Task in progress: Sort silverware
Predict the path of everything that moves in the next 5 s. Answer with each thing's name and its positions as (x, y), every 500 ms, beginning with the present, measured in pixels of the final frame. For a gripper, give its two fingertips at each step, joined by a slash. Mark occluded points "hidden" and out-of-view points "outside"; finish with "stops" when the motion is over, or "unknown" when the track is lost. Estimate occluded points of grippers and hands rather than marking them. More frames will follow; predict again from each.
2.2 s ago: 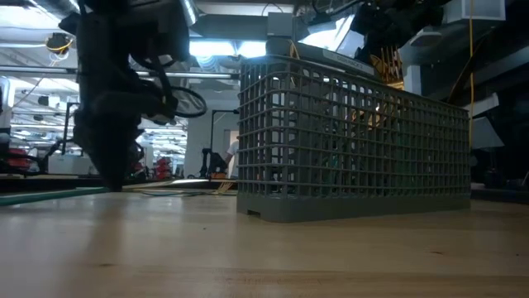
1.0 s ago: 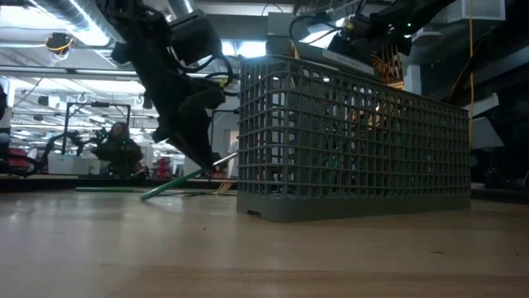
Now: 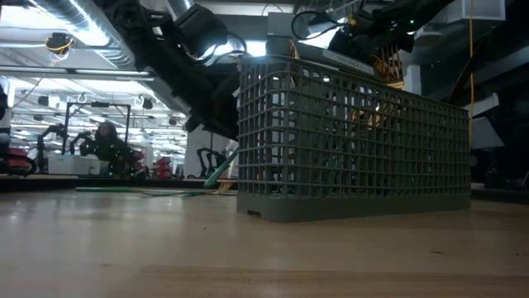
green-handled gold knife: (242, 147) (251, 108) (260, 69) (269, 30) (276, 17) (282, 5) (282, 2) (281, 2) (282, 18) (286, 58) (290, 99)
robot's left gripper: (245, 142)/(247, 141) (259, 124)/(260, 123) (268, 92)/(269, 90) (271, 28)/(272, 26) outside outside stops
robot's right gripper: (325, 92)/(323, 96) (325, 92)/(323, 96) (326, 92)/(324, 97) (327, 94)/(325, 98) (345, 55)/(343, 59) outside/(345, 6) outside outside outside outside outside

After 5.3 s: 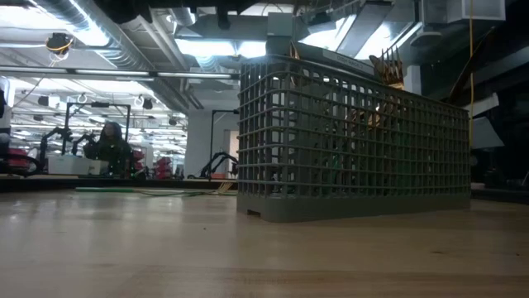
green-handled gold fork: (192, 193) (192, 193) (192, 193) (192, 193) (192, 193) (192, 193) (192, 193) (193, 193) (195, 192) (197, 192) (218, 128)
robot's left gripper: outside (281, 4)/(282, 2) (279, 24)/(281, 22) (271, 65)/(272, 63) (240, 119)/(241, 118) (189, 161)/(190, 161) (197, 186)/(199, 187) (194, 193)/(198, 195) (194, 201)/(194, 201) (208, 195)/(208, 195) (216, 184)/(216, 184)
robot's right gripper: outside outside outside outside outside (358, 19)/(359, 19) (362, 27)/(362, 27) (364, 29)/(364, 29) stops

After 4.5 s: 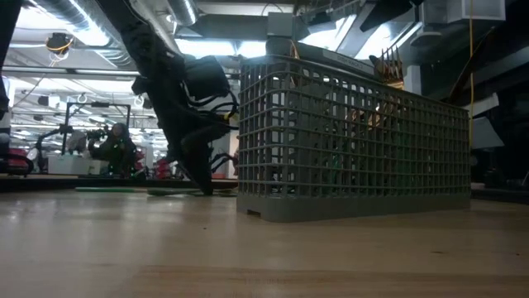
green-handled gold fork: (197, 192) (218, 128) (240, 64) (262, 0) (304, 3) (311, 3) (332, 8) (357, 14) (382, 20) (392, 49) (397, 103)
robot's left gripper: (208, 195)/(208, 195) (216, 184)/(216, 184) (233, 106)/(234, 106) outside outside outside outside outside outside (315, 3)/outside (308, 31)/(313, 22)
robot's right gripper: (364, 29)/(364, 29) (366, 32)/(366, 32) (368, 34)/(368, 34) (367, 31)/(367, 31) outside outside outside outside outside (378, 39)/(377, 40) (378, 45)/(374, 50)

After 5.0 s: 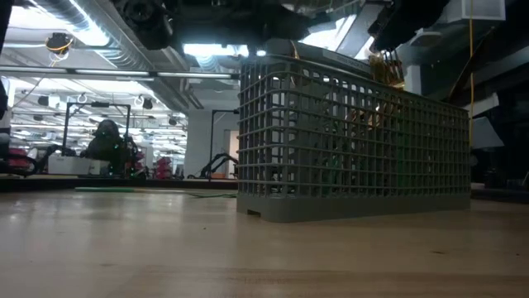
green-handled gold fork: (397, 103) (398, 128) stops
green-handled gold fork: (226, 195) (226, 195) (226, 195) (226, 195) (226, 194) (228, 193) (237, 162) (249, 116) (265, 57) (267, 17) (264, 0)
robot's left gripper: (308, 31)/(313, 22) (267, 107)/(271, 103) (242, 166)/(246, 165) (232, 192)/(236, 194) (232, 196)/(234, 196) (237, 194)/(237, 194) (242, 174)/(242, 174) (256, 110)/(256, 110) (272, 44)/(272, 44) outside outside
robot's right gripper: (378, 45)/(374, 50) (381, 43)/(376, 49) (390, 8)/(385, 14) outside outside outside outside outside/(379, 0) (334, 9)/(332, 14) outside outside

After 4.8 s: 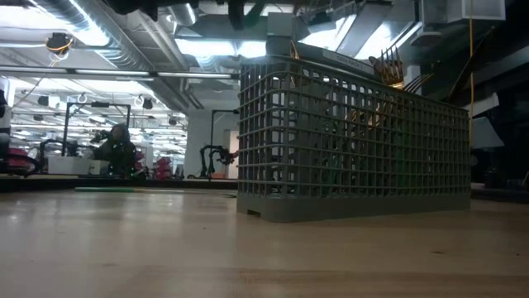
green-handled gold fork: (264, 0) hidden hidden hidden hidden hidden (384, 46) (384, 55) (388, 81) (397, 116) (398, 121)
robot's left gripper: outside outside outside outside outside outside outside outside (279, 19)/(279, 11) (278, 26)/(278, 19) (251, 89)/(252, 86)
robot's right gripper: outside outside outside outside outside outside outside (365, 42)/(365, 43) (372, 50)/(371, 52) (382, 41)/(377, 49) (385, 19)/(377, 32)

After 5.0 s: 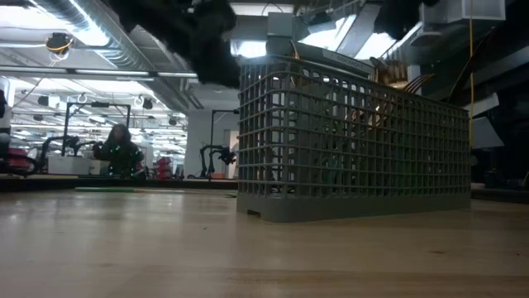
robot's left gripper: (251, 89)/(252, 86) (223, 126)/(223, 126) (243, 147)/(242, 147) (212, 159)/(210, 158) (208, 159)/(206, 159) (208, 157)/(206, 157) stops
robot's right gripper: (385, 19)/(377, 32) outside/(365, 8) outside (301, 64)/(307, 73) (291, 124)/(298, 133) (287, 156)/(295, 163) (287, 173)/(295, 180) (288, 184)/(297, 188) (292, 196)/(301, 198) (299, 204)/(302, 205) (298, 204)/(300, 204)

